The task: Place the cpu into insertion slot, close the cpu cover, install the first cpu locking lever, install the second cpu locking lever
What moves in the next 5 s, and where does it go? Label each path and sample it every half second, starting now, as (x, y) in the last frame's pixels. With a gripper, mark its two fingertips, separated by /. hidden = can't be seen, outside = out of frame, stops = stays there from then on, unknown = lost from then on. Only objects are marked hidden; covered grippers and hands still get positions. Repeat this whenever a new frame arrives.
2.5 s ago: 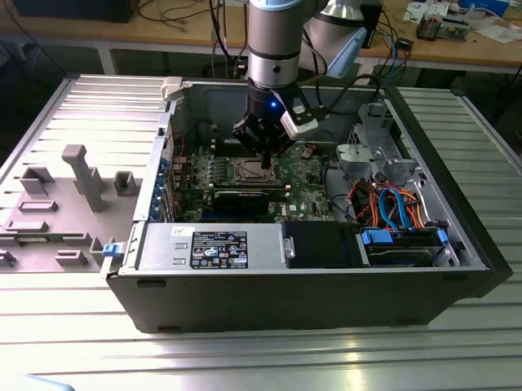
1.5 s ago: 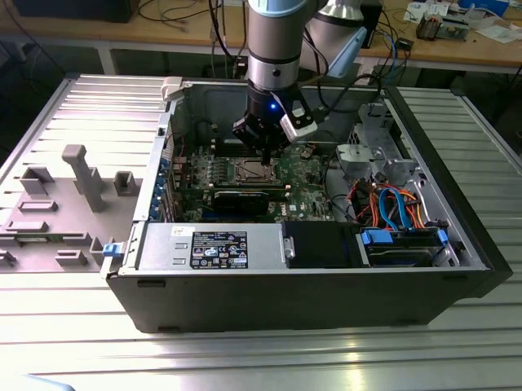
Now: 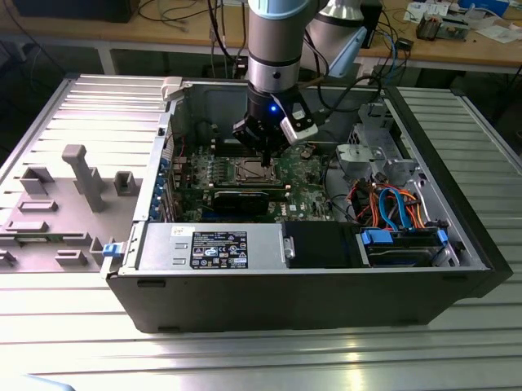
gripper: (266, 164)/(266, 164) (266, 161)/(265, 161) (264, 164)/(263, 164) (264, 167)/(264, 167) (264, 167)/(264, 167) (262, 171)/(262, 171) (251, 174)/(251, 174) (248, 179)/(247, 179) (246, 179)/(246, 179) (247, 176)/(246, 176) (245, 173)/(245, 173)

